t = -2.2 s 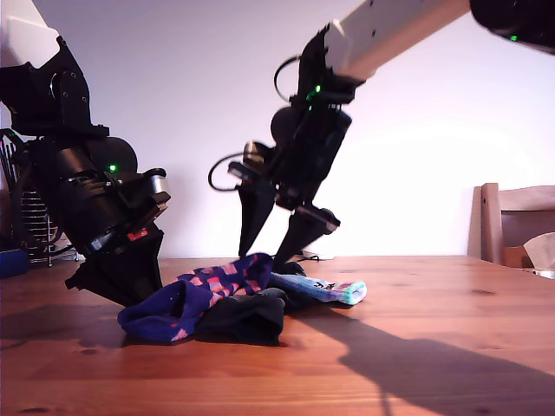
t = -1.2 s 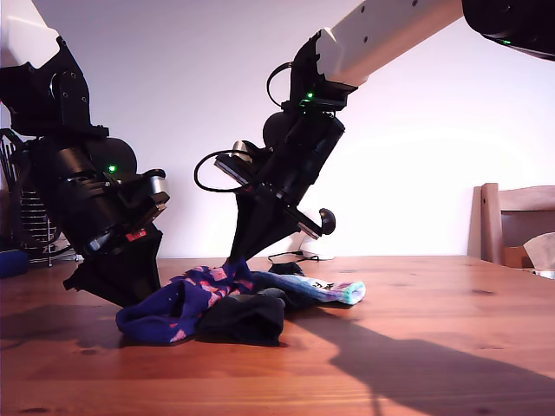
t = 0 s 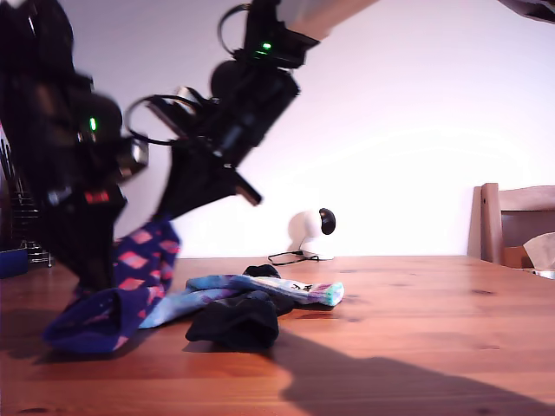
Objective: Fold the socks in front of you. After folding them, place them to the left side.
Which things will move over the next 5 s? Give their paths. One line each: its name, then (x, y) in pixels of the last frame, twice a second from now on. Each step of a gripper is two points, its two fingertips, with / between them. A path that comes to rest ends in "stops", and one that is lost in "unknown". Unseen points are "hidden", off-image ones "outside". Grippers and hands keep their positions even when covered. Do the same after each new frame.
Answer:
navy sock with pink pattern: (124, 290) (102, 285) (80, 280) (75, 277) (83, 286) (89, 301) (86, 301) (85, 302) (76, 302) (56, 302) (48, 302)
pastel tie-dye sock: (234, 292) (229, 293) (224, 294) stops
robot's left gripper: (111, 304)/(111, 304) (53, 274)/(54, 274) (42, 298)/(42, 298) (57, 291)/(57, 291) (65, 289)/(65, 289) (56, 314)/(56, 314) (91, 288)/(91, 288) (116, 263)/(116, 263) (117, 308)/(117, 308) (81, 311)/(81, 311) (78, 296)/(78, 296)
robot's right gripper: (159, 222)/(161, 224) (105, 211)/(107, 213) (100, 203)/(102, 204) (95, 203)/(98, 204) (87, 196)/(106, 208) (151, 200)/(177, 206) (192, 220)/(196, 221) (205, 220)/(205, 220) (241, 187)/(242, 188) (246, 187)/(247, 188) (247, 187)/(248, 188)

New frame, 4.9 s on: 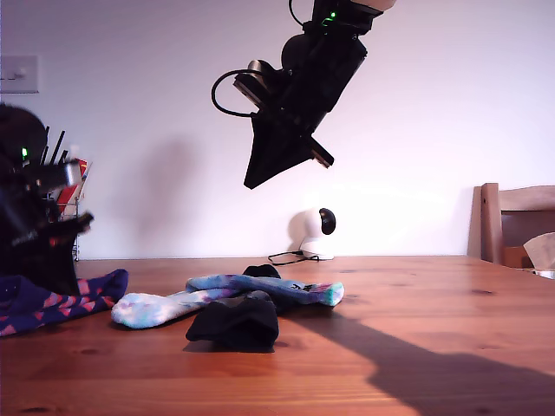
pastel tie-dye sock: (222, 294) (222, 294) (222, 294) (222, 294) (223, 294) (227, 293) (244, 291) (268, 289) (292, 286) (302, 285) (302, 285)
black sock: (241, 315) (241, 315) (241, 315) (241, 315) (241, 315) (242, 315) (258, 312) (283, 308) (308, 304) (318, 302) (318, 302)
robot's left gripper: (77, 307)/(77, 307) (97, 236)/(98, 236) (131, 225)/(131, 225) (140, 223)/(140, 223) (140, 223)/(140, 223) (141, 221)/(141, 220) (145, 220)/(145, 219) (152, 219)/(152, 219) (154, 219)/(154, 219) (158, 213)/(158, 213) (166, 209)/(166, 209)
robot's right gripper: (247, 187)/(248, 188) (249, 189)/(250, 190) (248, 190)/(248, 191) (256, 246)/(256, 246) (288, 255)/(288, 256) (299, 301)/(300, 301) (340, 299)/(340, 299) (420, 293)/(420, 293) (379, 295)/(380, 295) (368, 293)/(369, 293) (319, 205)/(319, 205)

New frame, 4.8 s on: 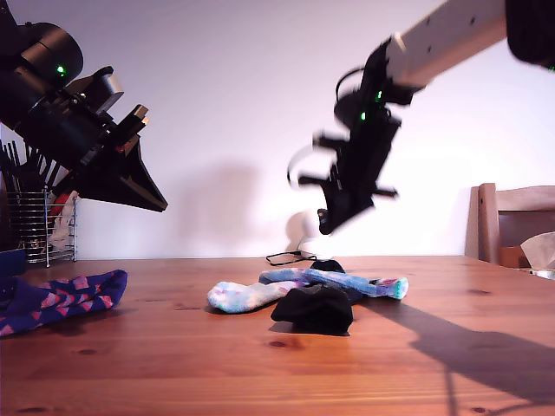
pastel tie-dye sock: (302, 285) (302, 285) (302, 285) (302, 285) (302, 285) (302, 285) (303, 285) (305, 285) (307, 285) (316, 285) (318, 286)
robot's left gripper: (166, 209)/(166, 209) (166, 210)/(166, 209) (171, 211)/(172, 211) (162, 220)/(162, 220) (177, 269)/(179, 268) (219, 256)/(233, 260) (212, 299)/(226, 308) (218, 298)/(232, 308) (212, 310)/(226, 318) (225, 285)/(241, 292) (234, 262)/(251, 268)
robot's right gripper: (338, 251)/(339, 251) (305, 193)/(305, 193) (295, 194)/(295, 194) (321, 208)/(321, 208) (316, 188)/(317, 188) (321, 245)/(333, 243) (331, 247)/(347, 245) (375, 300)/(382, 294) (373, 300)/(376, 295) (392, 297)/(392, 297) (394, 301)/(394, 301)

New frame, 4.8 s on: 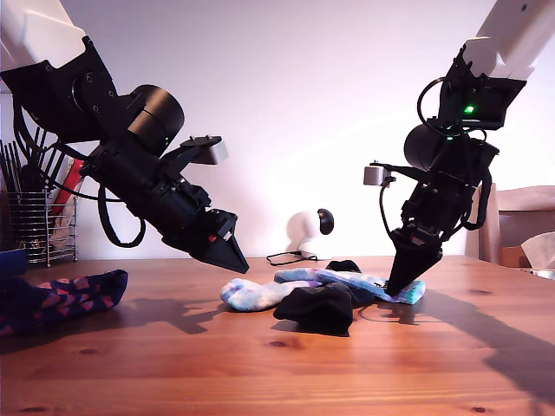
pastel tie-dye sock: (317, 285) (321, 286) (323, 283) (323, 282) (313, 289) (311, 306) (313, 318) (313, 318) (314, 318) (314, 315) (315, 312)
black sock: (323, 302) (323, 304) (326, 310) (361, 327) (386, 338) (396, 343) (401, 346) (403, 348) stops
robot's left gripper: (233, 265)/(249, 271) (246, 274)/(257, 278) (251, 312)/(252, 313) (235, 338)/(236, 338) (220, 363)/(220, 363) (225, 371)/(225, 371) (225, 371)/(225, 371) (226, 372)/(226, 372) (226, 372)/(226, 372) (241, 368)/(241, 368) (246, 366)/(246, 366)
robot's right gripper: (392, 298)/(392, 298) (395, 303)/(395, 303) (395, 285)/(396, 284) (390, 238)/(391, 238) (375, 223)/(376, 222) (394, 273)/(398, 267) (404, 278)/(417, 274) (415, 294)/(429, 292) (411, 304)/(417, 305) (399, 283)/(400, 283) (374, 250)/(375, 250)

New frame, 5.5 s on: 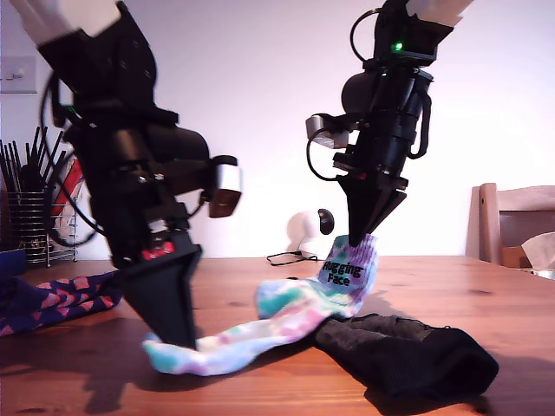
pastel tie-dye sock: (289, 312) (290, 305) (288, 305) (283, 315) (283, 315) (283, 316) (281, 312) (273, 301) (263, 285) (256, 274) (253, 272)
black sock: (401, 351) (399, 351) (398, 350) (398, 350) (398, 350) (398, 350) (388, 345) (379, 339) stops
robot's left gripper: (191, 367)/(192, 367) (218, 282)/(219, 282) (189, 296)/(195, 295) (259, 245)/(264, 243) (291, 262)/(291, 262) (301, 302)/(302, 302) (304, 308)/(304, 308) (303, 296)/(304, 296) (312, 295)/(313, 295) (300, 326)/(301, 326) (288, 296)/(288, 296)
robot's right gripper: (359, 247)/(360, 247) (361, 247)/(362, 247) (360, 246)/(361, 246) (360, 246)/(361, 246) (359, 246)/(360, 246) (359, 246)/(359, 246) (327, 240)/(328, 241) (280, 208)/(281, 209) (238, 178)/(239, 180) (243, 151)/(244, 153) (242, 151)/(243, 152)

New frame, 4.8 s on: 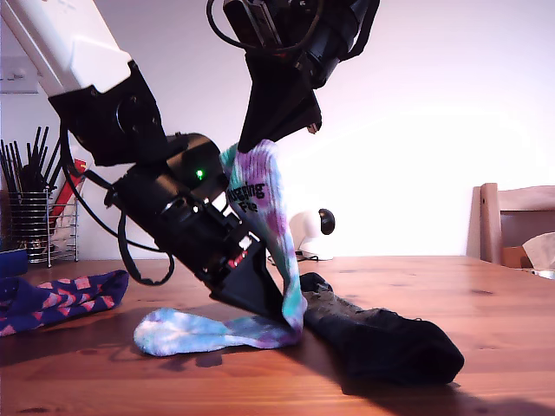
pastel tie-dye sock: (253, 271) (253, 274) (247, 271) (245, 271) (242, 271) (235, 271) (228, 271) (218, 274) (207, 277) (201, 299) (196, 321)
robot's left gripper: (298, 324)/(298, 324) (258, 254)/(258, 254) (204, 236)/(206, 233) (214, 129)/(215, 122) (239, 123)/(238, 117) (237, 164)/(236, 161) (235, 168)/(235, 168) (217, 178)/(217, 178) (202, 182)/(201, 182) (174, 202)/(173, 203) (207, 184)/(208, 184)
robot's right gripper: (242, 151)/(243, 152) (246, 152)/(247, 153) (237, 147)/(238, 149) (235, 147)/(236, 149) (231, 144)/(232, 145) (231, 144)/(232, 145) (229, 142)/(232, 147) (252, 154)/(261, 165) (274, 164)/(275, 164) (267, 163)/(268, 163) (263, 160)/(263, 160)

